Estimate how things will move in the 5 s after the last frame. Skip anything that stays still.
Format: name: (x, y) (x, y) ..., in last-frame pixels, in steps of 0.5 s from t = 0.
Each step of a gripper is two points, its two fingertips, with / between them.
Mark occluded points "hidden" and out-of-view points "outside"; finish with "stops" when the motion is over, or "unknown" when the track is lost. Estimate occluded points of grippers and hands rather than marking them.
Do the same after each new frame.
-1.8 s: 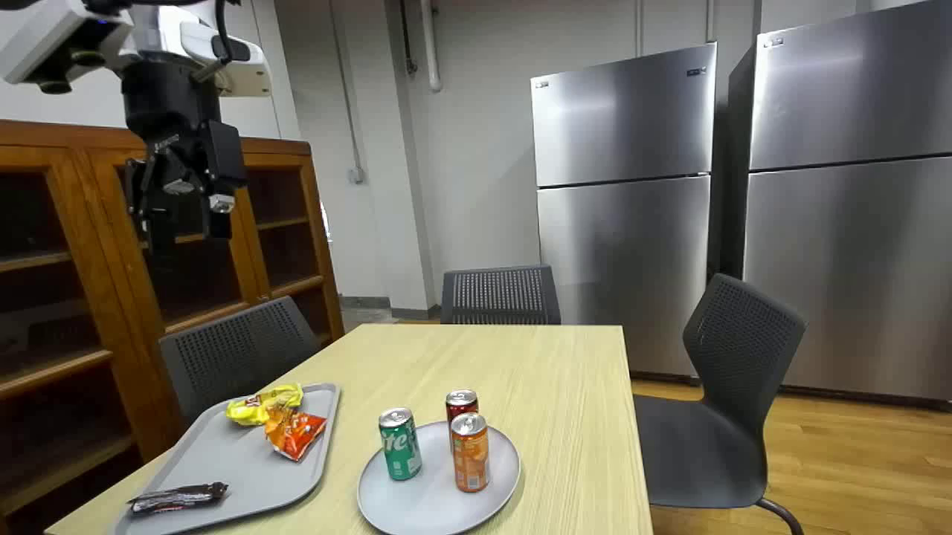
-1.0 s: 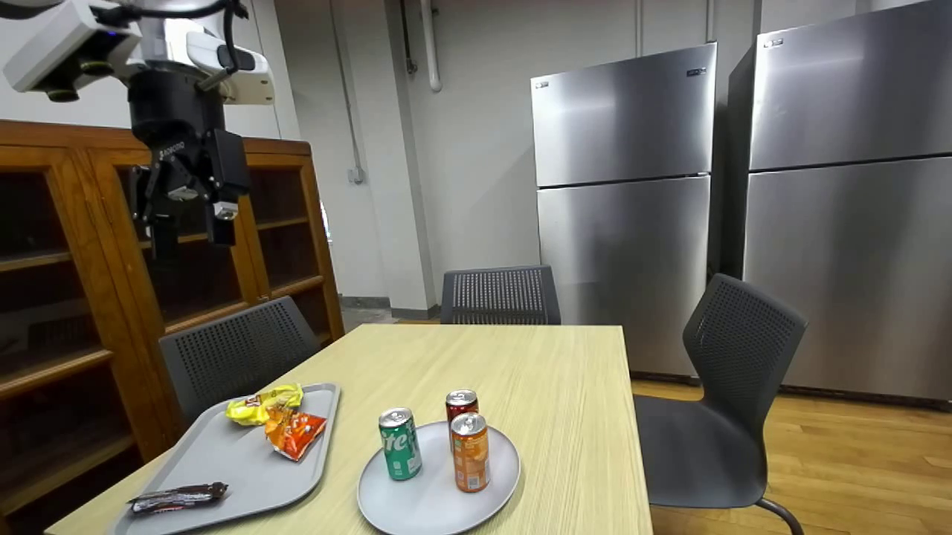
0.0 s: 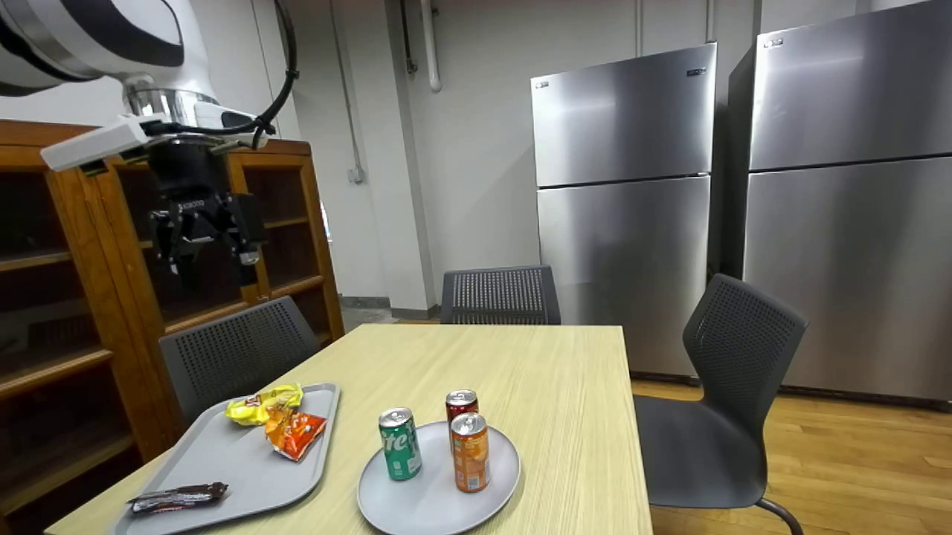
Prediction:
gripper: (253, 284)/(198, 291) (266, 307)/(213, 313) (280, 333)/(229, 337) (269, 346)/(220, 353) (270, 356)/(226, 363) (283, 370)/(242, 375) (293, 386)/(254, 388) (297, 400)/(260, 398) (303, 409)/(267, 406) (308, 412)/(270, 410) (316, 413)/(276, 413)

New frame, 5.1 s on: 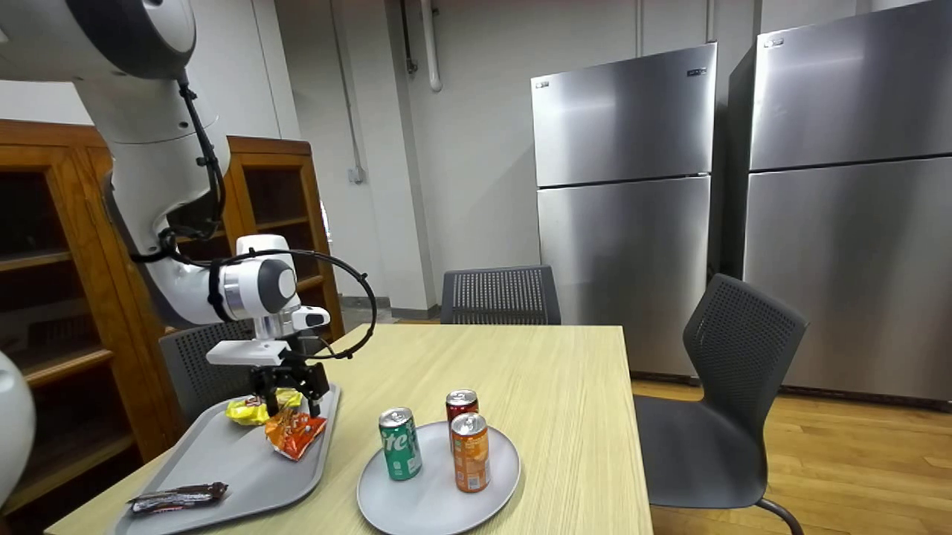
orange snack bag: (295, 432) (295, 434) (297, 433) (299, 431) (298, 418) (303, 400) (337, 392) (351, 397) (360, 403) (370, 410) (370, 410)
gripper: (316, 414)/(277, 414) (318, 417)/(277, 418) (313, 421)/(283, 421) (301, 423)/(295, 423) (297, 412)/(297, 412) (300, 392)/(300, 392) (334, 385)/(334, 385) (362, 389)/(361, 389) (368, 399)/(367, 399) (372, 392)/(353, 389) (352, 375)/(322, 371)

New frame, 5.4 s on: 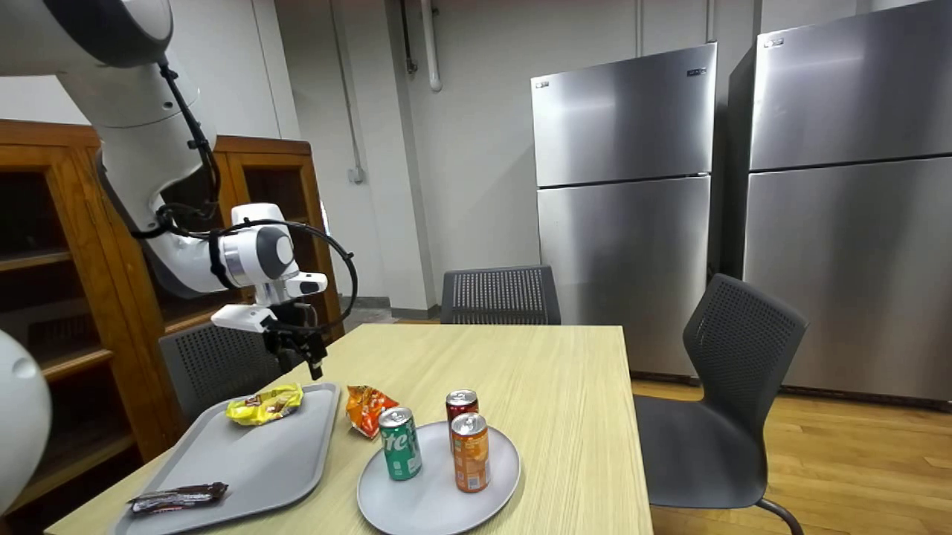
yellow snack bag: (265, 404) (265, 404) (265, 404) (265, 404) (265, 404) (265, 404) (264, 404) (264, 403) (268, 398) (289, 381) (321, 369)
gripper: (320, 376)/(290, 371) (289, 373)/(260, 368) (271, 377)/(243, 371) (261, 387)/(236, 379) (261, 395)/(238, 386) (263, 399)/(242, 389) (261, 401)/(250, 396) (256, 401)/(256, 401) (259, 393)/(258, 393) (282, 376)/(281, 376) (314, 365)/(314, 365)

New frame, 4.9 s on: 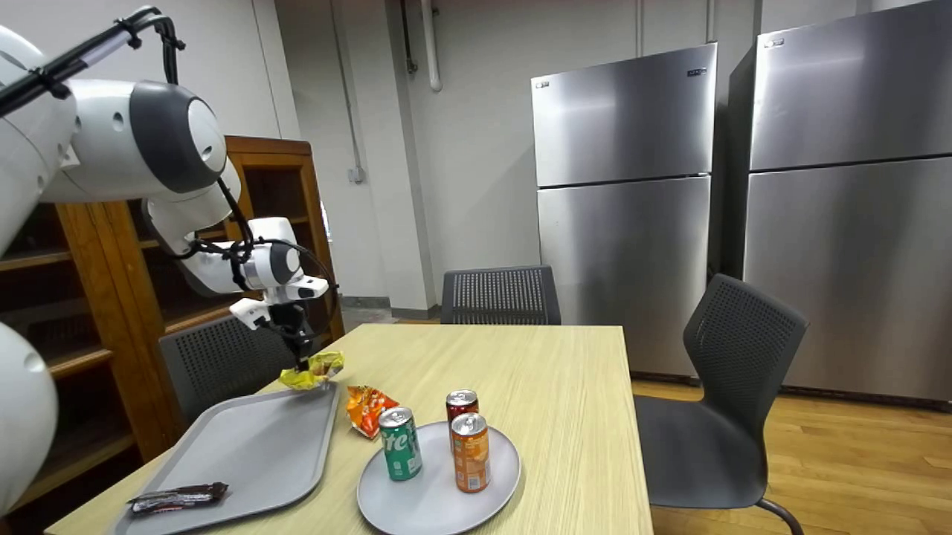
yellow snack bag: (312, 372) (337, 366) (348, 365) (351, 366) (350, 366) (350, 367) (354, 384) stops
gripper: (305, 367)/(305, 367) (331, 361)/(331, 361) (343, 361)/(343, 360) (343, 362)/(343, 362) (343, 363)/(343, 362) (343, 363)/(343, 363) (343, 365)/(343, 359) (342, 362)/(340, 349) (312, 357)/(305, 346) (280, 369)/(266, 360) (254, 388)/(238, 380)

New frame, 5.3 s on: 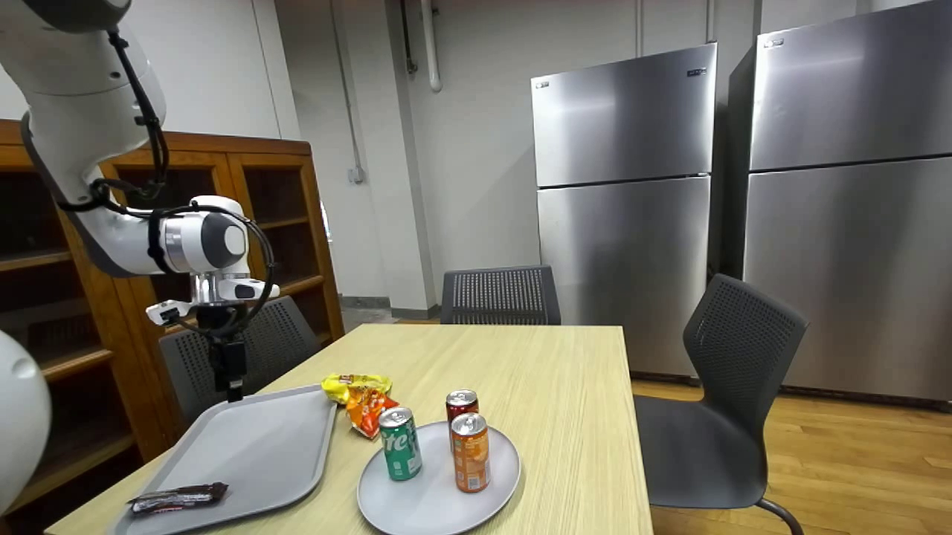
dark brown candy bar: (178, 498) (178, 498) (178, 498) (178, 498) (178, 498) (178, 498) (178, 498) (179, 498) (180, 495) (181, 484) (180, 463)
gripper: (240, 398)/(225, 389) (217, 416)/(207, 405) (190, 443)/(188, 425) (174, 466)/(181, 441) (174, 483)/(185, 455) (173, 502)/(186, 472) (172, 510)/(186, 479) (182, 509)/(192, 485) (192, 500)/(195, 493) (194, 491)/(196, 485) (194, 466)/(196, 461)

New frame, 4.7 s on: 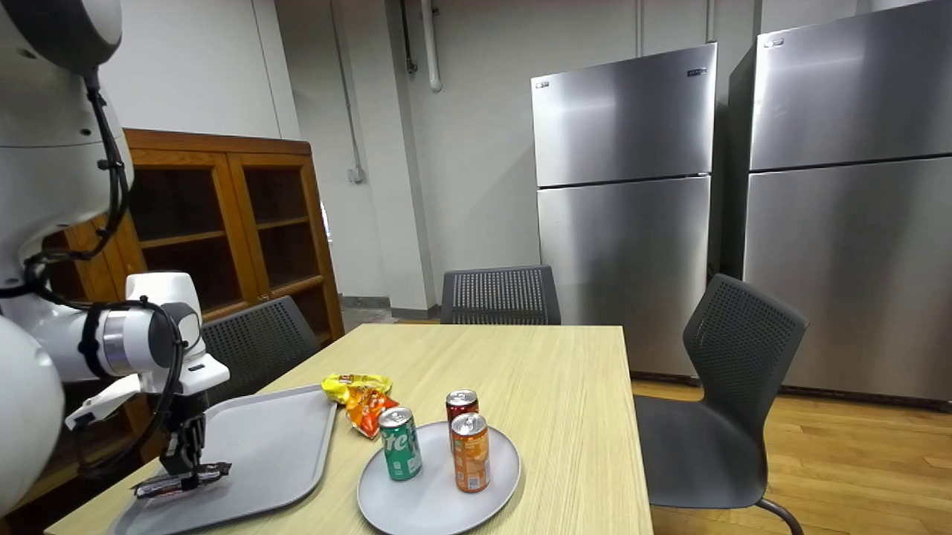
dark brown candy bar: (181, 480) (181, 455) (194, 437) (226, 429) (276, 419) (315, 407) (355, 395) (385, 390) (394, 399) (400, 407) (403, 412)
gripper: (194, 484)/(196, 478) (194, 458)/(196, 453) (204, 442)/(207, 438) (234, 434)/(236, 430) (288, 423)/(290, 419) (337, 400)/(339, 396) (374, 386)/(376, 382) (392, 398)/(395, 394) (402, 404)/(404, 400) (406, 414)/(409, 410) (404, 416)/(410, 407)

